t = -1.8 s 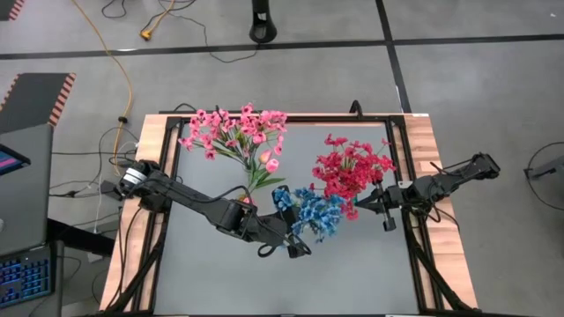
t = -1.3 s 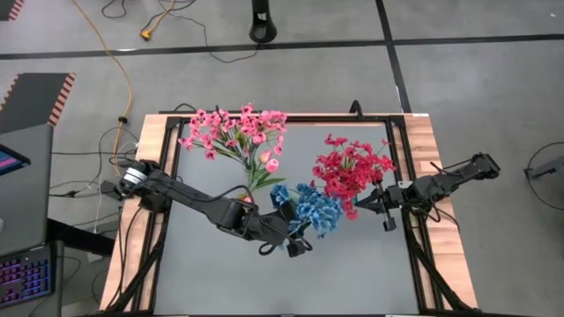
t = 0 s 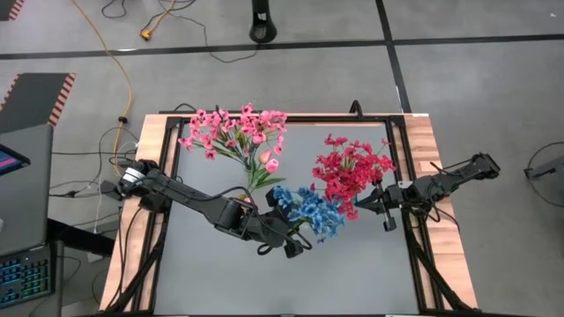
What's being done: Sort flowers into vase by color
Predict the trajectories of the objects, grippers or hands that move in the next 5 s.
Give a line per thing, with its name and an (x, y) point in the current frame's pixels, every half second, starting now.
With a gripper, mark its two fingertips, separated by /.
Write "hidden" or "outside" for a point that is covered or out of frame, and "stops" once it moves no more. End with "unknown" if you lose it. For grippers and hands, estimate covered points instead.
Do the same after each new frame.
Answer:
blue flower bunch: (312, 212) (313, 211) (314, 210) (312, 211) (309, 211) (308, 211) (309, 212) (304, 212) (301, 213) (299, 216) (295, 219)
robot's left gripper: (308, 216)/(308, 216) (308, 215)/(311, 223) (313, 211)/(316, 220) (313, 213)/(314, 215) (308, 214)/(308, 215) (303, 218)/(303, 219) (304, 217)/(305, 221) (300, 216)/(302, 227) (295, 221)/(297, 230) (294, 220)/(297, 234) (287, 218)/(289, 232)

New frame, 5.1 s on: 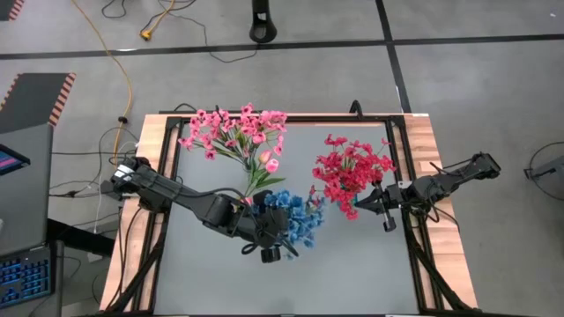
robot's right gripper: (355, 205)/(355, 204) (355, 205)/(355, 204) (355, 205)/(355, 204) (355, 205)/(355, 204) (362, 203)/(362, 202) (373, 216)/(364, 205) (374, 230)/(363, 215) (347, 246)/(343, 228) (328, 244)/(331, 228) (303, 241)/(309, 226) (286, 243)/(292, 228)

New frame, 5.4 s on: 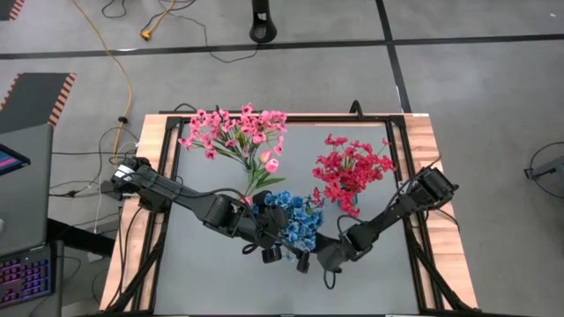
robot's right gripper: (283, 242)/(288, 228) (281, 245)/(285, 231) (280, 248)/(284, 231) (280, 252)/(284, 229) (285, 236)/(298, 216) (278, 228)/(290, 208) (276, 227)/(288, 207) (274, 228)/(284, 208) (274, 225)/(284, 207) (275, 223)/(283, 208) (276, 227)/(283, 213)

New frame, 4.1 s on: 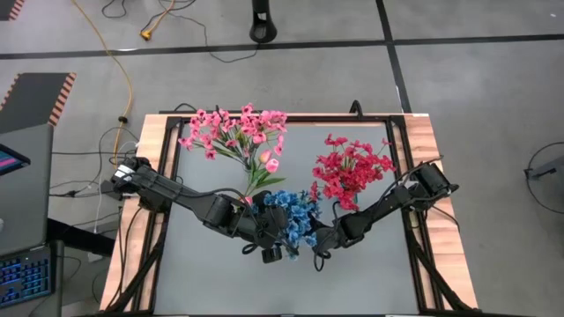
blue flower bunch: (292, 219) (292, 219) (292, 219) (291, 219) (290, 219) (289, 219) (284, 218) (275, 217) (271, 216) stops
robot's left gripper: (286, 220)/(289, 235) (286, 220)/(289, 235) (286, 221)/(289, 235) (286, 221)/(289, 235) (286, 221)/(289, 235) (286, 221)/(289, 235) (283, 218)/(286, 233) (274, 218)/(279, 232) (270, 216)/(276, 229) stops
robot's right gripper: (274, 224)/(283, 208) (275, 223)/(283, 208) (277, 226)/(284, 213) (274, 225)/(280, 214) (271, 228)/(277, 215) (270, 226)/(277, 212) (270, 231)/(275, 216) stops

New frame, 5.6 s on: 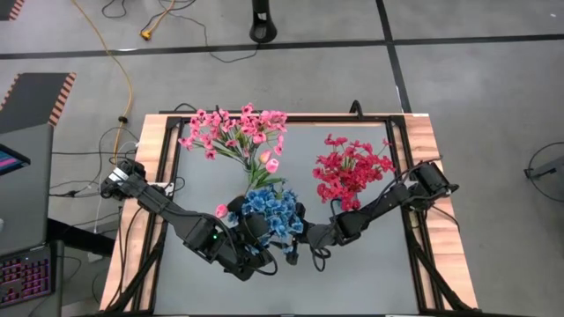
robot's right gripper: (268, 241)/(273, 221) (268, 244)/(273, 223) (262, 237)/(268, 216) (254, 230)/(260, 209) (253, 227)/(260, 207) (253, 227)/(260, 207) (254, 225)/(259, 210) (255, 229)/(260, 213) (255, 229)/(260, 213) stops

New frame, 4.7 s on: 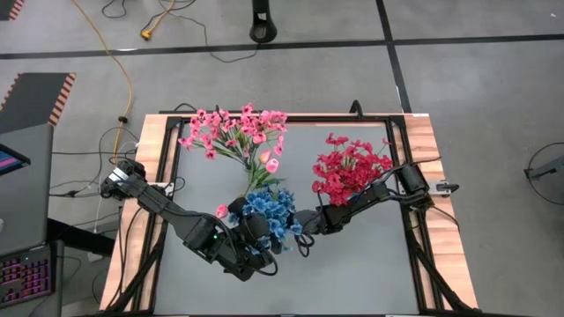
blue flower bunch: (268, 217) (268, 217) (266, 218) (266, 220) (268, 224) (272, 230) (272, 231) (268, 225) (272, 218) (277, 213) (283, 212)
robot's left gripper: (270, 217)/(276, 231) (270, 217)/(276, 231) (271, 219)/(277, 232) (271, 220)/(277, 234) (271, 223)/(277, 237) (271, 236)/(274, 250) (268, 240)/(269, 256) (258, 232)/(258, 248) (262, 225)/(261, 242) (276, 223)/(276, 239) (290, 223)/(289, 239)
robot's right gripper: (252, 229)/(256, 213) (252, 231)/(255, 215) (242, 238)/(245, 222) (244, 233)/(247, 222) (256, 231)/(260, 220) (260, 234)/(265, 223) (261, 235)/(266, 223) (261, 233)/(266, 222) (268, 229)/(274, 219) (277, 224)/(284, 215) (291, 218)/(298, 209)

